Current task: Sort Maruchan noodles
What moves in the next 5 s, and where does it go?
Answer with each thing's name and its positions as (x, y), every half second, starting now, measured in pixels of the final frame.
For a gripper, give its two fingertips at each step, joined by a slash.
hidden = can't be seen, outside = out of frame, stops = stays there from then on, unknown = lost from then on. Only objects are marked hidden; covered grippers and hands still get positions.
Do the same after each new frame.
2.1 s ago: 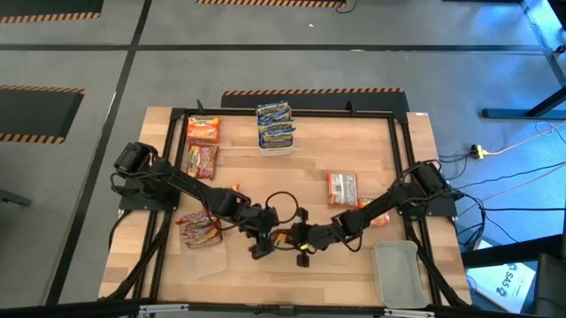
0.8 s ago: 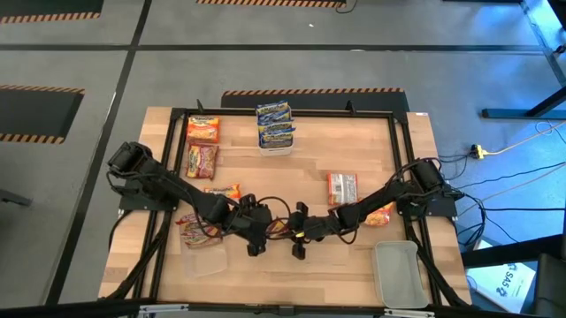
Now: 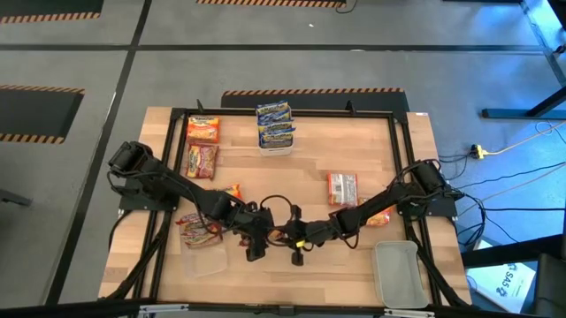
dark red noodle packet: (264, 236) (262, 237) (254, 243) (222, 252) (201, 249) stops
robot's left gripper: (265, 231)/(268, 248) (266, 234)/(267, 245) (261, 240)/(260, 251) (222, 248)/(222, 261) (202, 249)/(203, 261) (207, 250)/(207, 262) (207, 246)/(208, 258) (210, 247)/(210, 260) (208, 244)/(209, 259) (202, 244)/(202, 262) (206, 227)/(207, 244)
robot's right gripper: (271, 239)/(272, 235) (271, 240)/(272, 234) (295, 251)/(294, 236) (293, 246)/(294, 232) (291, 248)/(291, 233) stops

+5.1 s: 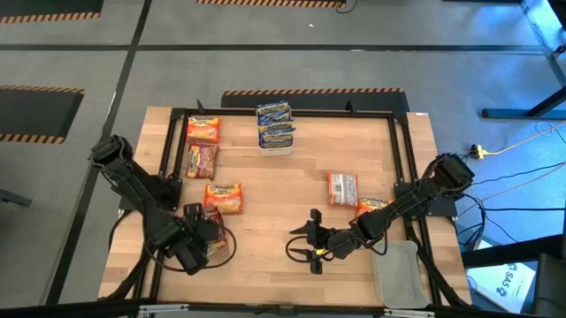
dark red noodle packet: (202, 162) (202, 162) (202, 162) (202, 162) (202, 162) (202, 162) (230, 169) (266, 189) (275, 200) (282, 208) (284, 209)
robot's left gripper: (206, 225)/(208, 242) (210, 225)/(212, 244) (213, 173)/(221, 188) (204, 134)/(216, 145) (192, 148)/(205, 156) (196, 152)/(208, 161) (229, 162)/(239, 171) (263, 182)/(270, 192) (286, 197)/(290, 209) (269, 177)/(277, 188) (267, 194)/(275, 204)
robot's right gripper: (289, 249)/(290, 235) (289, 246)/(290, 232) (278, 215)/(278, 201) (283, 205)/(283, 192) (287, 216)/(287, 203) (286, 218)/(287, 205) (291, 217)/(292, 204) (293, 214)/(294, 201) (297, 216)/(298, 204) (292, 220)/(294, 207) (290, 221)/(292, 209)

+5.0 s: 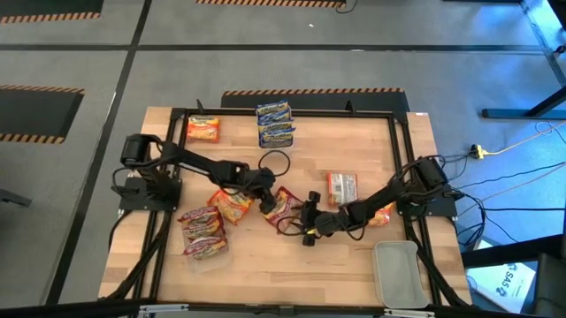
dark red noodle packet: (284, 208) (284, 212) (284, 211) (284, 210) (284, 209) (283, 209) (283, 209) (282, 208) (277, 213) (256, 238) (239, 255)
robot's left gripper: (268, 193)/(275, 203) (277, 203)/(283, 212) (279, 199)/(286, 208) (278, 200)/(287, 207) (282, 200)/(292, 209) (275, 204)/(286, 213) (280, 207)/(289, 214) (284, 207)/(287, 212) (278, 208)/(281, 215) (254, 233)/(253, 242) (239, 248)/(239, 259)
robot's right gripper: (290, 221)/(292, 209) (290, 221)/(292, 209) (290, 221)/(292, 209) (290, 221)/(292, 209) (290, 221)/(292, 209) (290, 221)/(292, 209) (290, 221)/(291, 209) (289, 223)/(291, 211) (293, 234)/(294, 220) (292, 238)/(294, 224) (284, 256)/(284, 243)

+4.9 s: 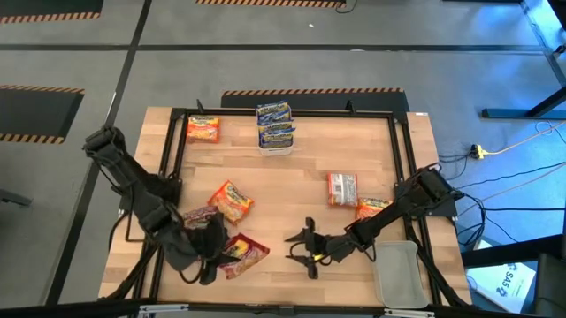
dark red noodle packet: (243, 255) (215, 251) (209, 254) (203, 257) stops
orange noodle packet with white back label: (342, 189) (342, 189) (342, 189) (342, 189) (342, 189) (342, 189) (342, 189) (342, 189) (338, 194) (329, 206) (319, 219)
robot's left gripper: (241, 249)/(240, 259) (213, 247)/(214, 258) (210, 247)/(210, 258) (209, 253)/(209, 264) (209, 252)/(208, 262) (205, 252)/(205, 263) (206, 249)/(206, 264) (242, 256)/(241, 274) (273, 259)/(270, 275) (279, 222)/(280, 237) (281, 209)/(283, 223)
robot's right gripper: (285, 256)/(285, 242) (283, 256)/(284, 243) (284, 256)/(284, 242) (284, 256)/(284, 242) (284, 256)/(284, 242) (284, 256)/(284, 242) (284, 256)/(284, 242) (283, 256)/(284, 243) (305, 227)/(310, 214) (340, 191)/(349, 183) (326, 207)/(331, 198)

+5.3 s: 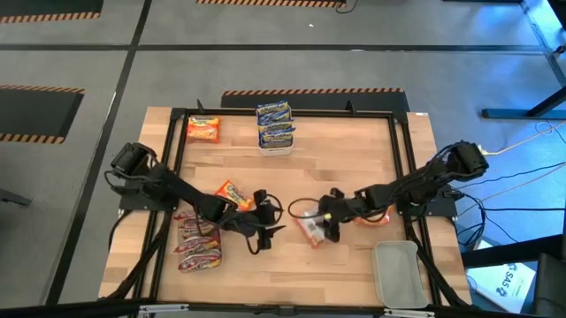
robot's left gripper: (285, 211)/(286, 226) (293, 224)/(293, 238) (299, 211)/(301, 224) (301, 216)/(303, 227) (300, 218)/(302, 230) (300, 219)/(302, 230) (298, 218)/(299, 230) (291, 219)/(291, 233) (295, 223)/(293, 241) (310, 221)/(309, 240) (313, 220)/(314, 236)
robot's right gripper: (317, 226)/(319, 215) (328, 243)/(329, 231) (327, 254)/(325, 241) (323, 243)/(320, 231) (325, 240)/(320, 231) (319, 235)/(316, 226) (315, 234)/(315, 234) (320, 233)/(320, 233) (320, 228)/(320, 228) stops

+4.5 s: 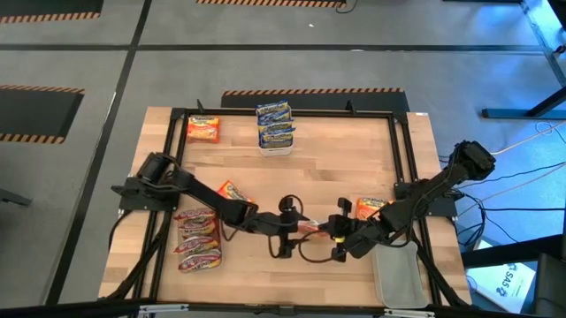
orange noodle packet with white back label: (313, 228) (314, 230) (313, 234) (301, 229) (294, 225) (294, 221) (296, 216) (306, 218) (318, 222) (346, 232) (373, 241)
robot's left gripper: (310, 221)/(309, 240) (313, 220)/(314, 236) (312, 230)/(312, 236) (297, 224)/(296, 229) (293, 221)/(292, 227) (293, 218)/(293, 223) (294, 212)/(294, 217) (294, 210)/(294, 218) (278, 221)/(278, 232) stops
robot's right gripper: (318, 227)/(318, 227) (316, 229)/(316, 229) (320, 233)/(321, 228) (329, 238)/(331, 222) (316, 232)/(315, 217) (307, 234)/(306, 215) (298, 229)/(297, 211) (298, 225)/(297, 217) (327, 228)/(326, 220) (377, 255)/(378, 248) (402, 258)/(403, 250)

